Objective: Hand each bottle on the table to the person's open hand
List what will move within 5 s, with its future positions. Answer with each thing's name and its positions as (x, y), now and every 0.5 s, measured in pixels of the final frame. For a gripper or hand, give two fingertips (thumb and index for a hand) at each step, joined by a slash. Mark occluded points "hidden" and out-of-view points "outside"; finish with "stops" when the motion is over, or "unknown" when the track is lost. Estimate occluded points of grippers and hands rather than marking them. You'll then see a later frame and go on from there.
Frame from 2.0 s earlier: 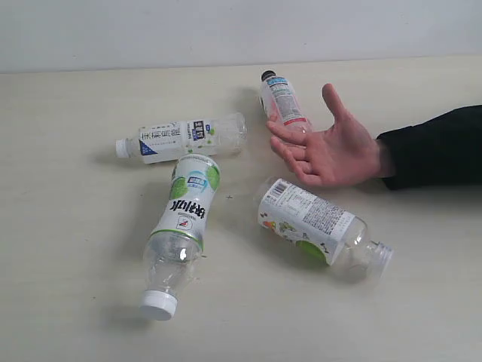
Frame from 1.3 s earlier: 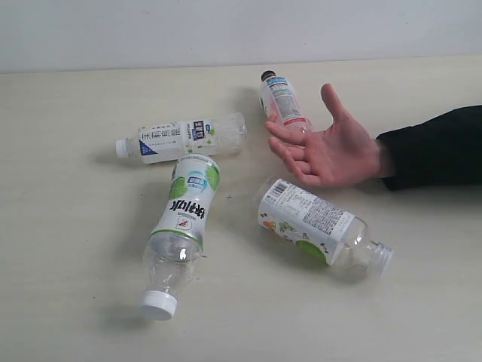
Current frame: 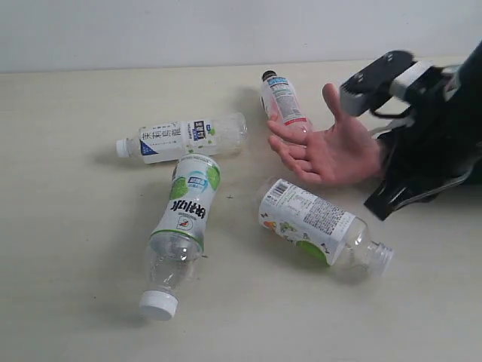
clear bottle with white fruit-print label: (322, 228) (322, 228) (322, 228) (321, 230) (328, 242) (358, 153) (354, 130) (345, 155) (347, 155) (344, 150) (343, 143)
human hand: (328, 86)/(269, 124) (328, 86)/(270, 123) (327, 87)/(270, 124) (327, 87)/(269, 125) (326, 88)/(268, 126) (330, 92)/(268, 128) (331, 100)/(271, 121) (333, 103)/(275, 130) (333, 105)/(274, 134) (330, 108)/(271, 142) (328, 109)/(269, 152)
robot's right gripper: (387, 206)/(391, 202) (324, 241)/(357, 205) (299, 258)/(328, 209) (296, 262)/(324, 215) (317, 276)/(338, 243) (328, 200)/(358, 170) (329, 148)/(368, 138) (320, 172)/(357, 162) (311, 174)/(365, 159) (322, 109)/(383, 92) (464, 74)/(464, 74)

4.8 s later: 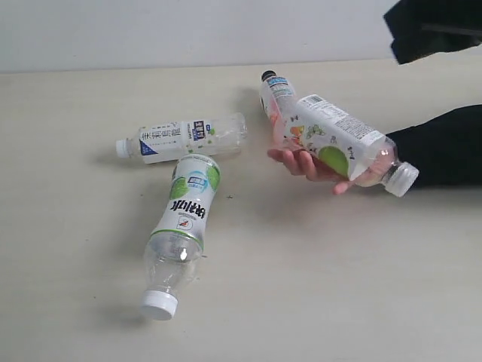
human hand: (328, 109)/(269, 152) outside outside outside outside outside outside outside (313, 99)/(265, 124) (306, 106)/(260, 132) (301, 111)/(257, 135)
robot's right gripper: (398, 58)/(414, 52) outside outside outside outside outside stops

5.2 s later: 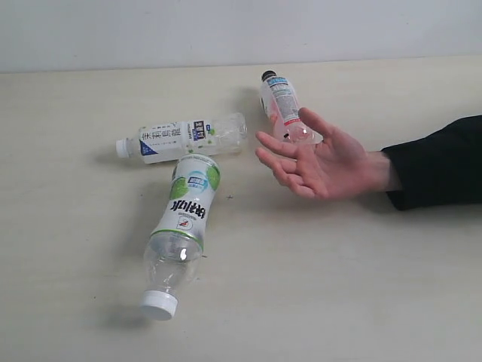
pink bottle with black cap: (287, 114) (287, 114) (287, 114) (287, 114) (287, 114) (287, 114) (287, 114) (287, 114) (287, 114) (293, 113) (301, 85)
human hand: (301, 111)/(258, 134) (300, 112)/(258, 136) (300, 112)/(258, 136) (298, 114)/(257, 140) (297, 116)/(256, 141) (296, 118)/(256, 143) (296, 118)/(256, 142) (295, 119)/(256, 143) (294, 120)/(256, 144) (292, 126)/(256, 145) (291, 127)/(255, 144)
robot's right gripper: outside outside outside outside outside (338, 45)/(339, 45) (292, 69)/(319, 59) (273, 94)/(315, 78) (268, 110)/(312, 93) (276, 120)/(302, 109) (277, 104)/(303, 93)

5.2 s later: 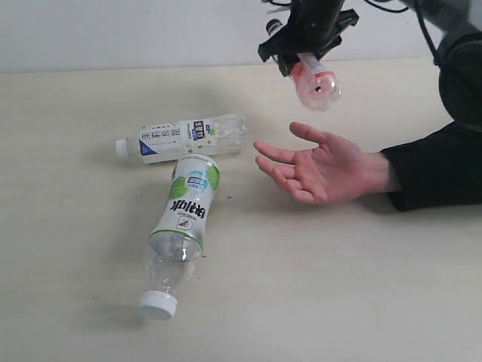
pink bottle with black cap: (305, 66) (325, 65) (331, 116) (328, 144) (317, 149) (319, 121) hidden hidden hidden hidden hidden
human hand: (291, 126)/(255, 143) (293, 121)/(255, 134) (296, 116)/(256, 125) (300, 115)/(258, 125) (305, 112)/(260, 125) (316, 77)/(267, 96) outside outside outside outside outside
robot's right gripper: (284, 76)/(312, 64) (294, 41)/(326, 34) (299, 125)/(331, 120) (300, 146)/(332, 141) (287, 147)/(335, 141) (290, 103)/(340, 94) (384, 1)/outside outside outside outside outside

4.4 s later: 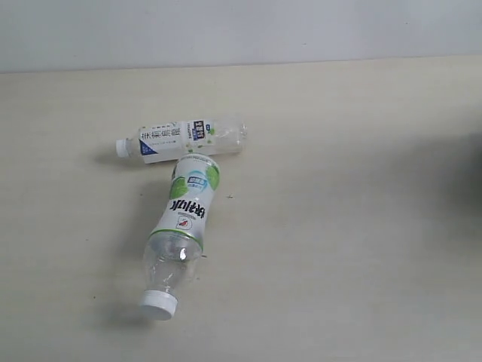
robot's left gripper: outside outside outside outside outside outside outside outside outside outside (34, 3)/(34, 4)

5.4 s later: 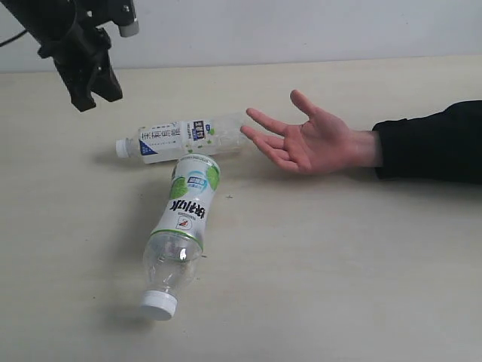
clear bottle with white and blue label: (184, 139) (184, 139) (184, 139) (184, 139) (184, 139) (184, 134) (186, 111) (215, 80) (247, 90) (278, 111) (309, 131)
robot's left gripper: (125, 102)/(125, 102) (153, 99)/(153, 131) (179, 112)/(179, 149) (179, 123)/(179, 160) (179, 127)/(179, 164) (179, 127)/(179, 164) (182, 117)/(184, 147) (190, 65)/(225, 74) (242, 135)/(289, 134) (288, 139)/(340, 124) (300, 162)/(347, 147)

